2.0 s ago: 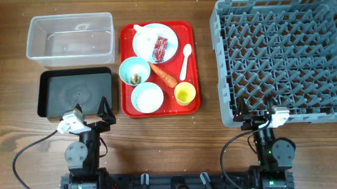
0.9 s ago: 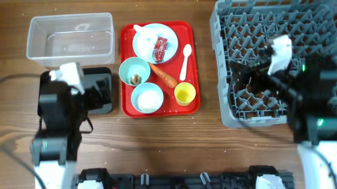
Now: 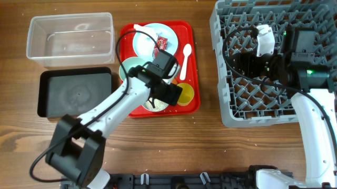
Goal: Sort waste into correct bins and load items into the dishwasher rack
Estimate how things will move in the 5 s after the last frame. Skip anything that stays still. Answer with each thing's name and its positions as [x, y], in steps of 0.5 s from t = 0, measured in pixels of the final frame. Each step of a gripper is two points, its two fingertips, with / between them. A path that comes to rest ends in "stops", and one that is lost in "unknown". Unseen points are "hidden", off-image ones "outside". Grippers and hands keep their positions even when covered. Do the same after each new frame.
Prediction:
light blue bowl: [154, 97] [155, 96] [156, 96] [157, 95] [154, 95] [130, 89] [92, 80] [85, 78] [92, 74] [128, 72] [142, 79]
yellow cup: [184, 94] [185, 99] [187, 99] stops
white rice: [155, 101] [155, 100] [157, 100] [158, 100] [155, 99] [129, 93] [89, 88] [83, 94] [88, 97] stops
robot's left gripper: [157, 88]/[176, 96] [160, 84]/[177, 92] [163, 89]/[170, 91] [161, 91]/[171, 93] [167, 98]/[173, 100] [152, 94]/[152, 94] [91, 81]/[91, 81] [90, 74]/[90, 74] [86, 70]/[86, 70] [123, 68]/[123, 68] [166, 97]/[166, 97]

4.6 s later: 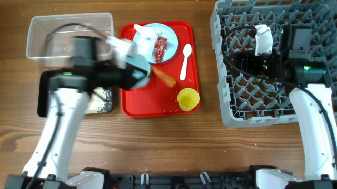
light blue bowl: [135, 71] [144, 81] [153, 91] stops
green bowl: [134, 71] hidden hidden [134, 67] [126, 68] [99, 79] [87, 76] [99, 73] [134, 62] [135, 69] [135, 69]
red wrapper: [160, 49] hidden hidden [160, 48] [160, 48] [160, 48] [160, 48] [160, 48] [160, 48] [160, 48] [147, 48]
brown food scrap: hidden hidden hidden hidden [121, 73] [98, 83] hidden [80, 100] hidden hidden hidden
robot's left gripper: [145, 73]/[145, 73] [164, 97]/[166, 99] [152, 56]/[172, 63] [146, 69]/[150, 70] [136, 64]/[136, 64] [103, 77]/[103, 77] [85, 71]/[85, 71] [96, 74]/[96, 74] [147, 67]/[147, 67] [145, 21]/[169, 30] [149, 32]/[168, 40]

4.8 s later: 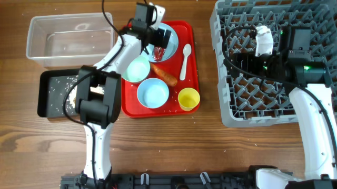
green bowl: [135, 69] [135, 69] [135, 68] [134, 68] [134, 68] [134, 68] [134, 68] [134, 68] [134, 71] [134, 76] [134, 78]
light blue plate: [156, 42] [156, 42] [156, 42] [156, 42] [156, 42] [156, 42] [156, 42] [156, 42] [157, 36] [191, 11] [289, 5]
red wrapper: [160, 48] [129, 47] [98, 47] [86, 47] [87, 51] [87, 53] [87, 53] hidden [87, 53] stops
robot's left gripper: [148, 27]/[168, 35] [158, 39]/[161, 40] [143, 22]/[143, 22] [60, 36]/[84, 31] [98, 25]/[116, 25] [165, 51]/[178, 56] [145, 36]/[163, 39] [90, 45]/[110, 40] [88, 47]/[110, 41] stops
robot's right gripper: [225, 62]/[248, 58] [225, 62]/[248, 58] [225, 62]/[248, 58] [225, 62]/[248, 58] [225, 62]/[248, 58] [225, 62]/[248, 59] [180, 38]/[199, 34] [168, 42]/[183, 47] [168, 51]/[168, 51] [205, 19]/[205, 19] outside

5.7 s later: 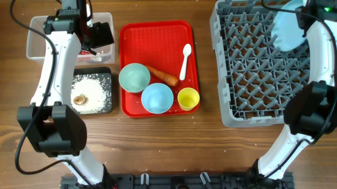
yellow cup: [189, 99] [189, 99] [189, 99] [183, 85] [173, 62] [164, 39] [160, 28] [160, 25] [160, 24] [189, 15] [276, 64]
robot's left gripper: [86, 45]/[110, 38] [92, 46]/[116, 42] [172, 77]/[188, 87] [181, 86]/[181, 87] [165, 45]/[165, 45] [155, 28]/[155, 28] [154, 27]/[154, 27] [154, 27]/[154, 27] [155, 27]/[155, 27] [155, 28]/[154, 27] [147, 40]/[148, 40]
robot's right gripper: [310, 13]/[328, 7] outside [277, 9]/[309, 9] [277, 10]/[308, 11] [252, 13]/[273, 13] [178, 31]/[174, 22] [160, 40]/[159, 32] [158, 35]/[158, 27] [164, 28]/[164, 20] [191, 18]/[193, 15] [271, 60]/[291, 63]

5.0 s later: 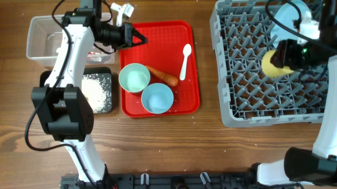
light blue bowl: [157, 98] [157, 98] [157, 98] [190, 71] [223, 43] [256, 15] hidden hidden hidden [228, 35] hidden
green bowl: [134, 78] [134, 78] [134, 78] [134, 78] [134, 78] [134, 78] [134, 78] [134, 78] [135, 78] [137, 79] [219, 42]
yellow cup: [276, 64] [262, 105] [259, 109] stops
robot's left gripper: [147, 40]/[148, 40] [137, 46]/[138, 45] [129, 56]/[136, 55] [114, 54]/[128, 51] [109, 53]/[133, 49] [109, 52]/[133, 48] [109, 52]/[133, 48] [109, 52]/[133, 48] [109, 51]/[132, 47] [85, 55]/[107, 43] [85, 55]/[107, 43]
robot's right gripper: [271, 60]/[291, 63] [255, 98]/[277, 105] [184, 63]/[206, 59] [172, 101]/[174, 100] [257, 30]/[257, 30] [268, 16]/[268, 16] [257, 23]/[262, 22] [235, 31]/[258, 24] [179, 45]/[201, 36] [148, 82]/[152, 83] [239, 45]/[239, 45]

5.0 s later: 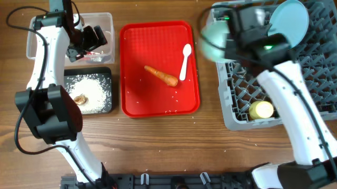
green bowl: [219, 42] [262, 48] [257, 45] [255, 44] [257, 45] [261, 44] [265, 44] [262, 47] [256, 51] [255, 51] [254, 53]
robot's right gripper: [239, 45]/[239, 45] [278, 56]/[279, 56] [249, 60]/[270, 54] [257, 41]/[275, 45] [249, 53]/[258, 60] [255, 48]/[265, 56] [262, 54]/[263, 55] [275, 57]/[275, 57] [255, 51]/[255, 51] [263, 48]/[263, 48] [263, 53]/[264, 53]

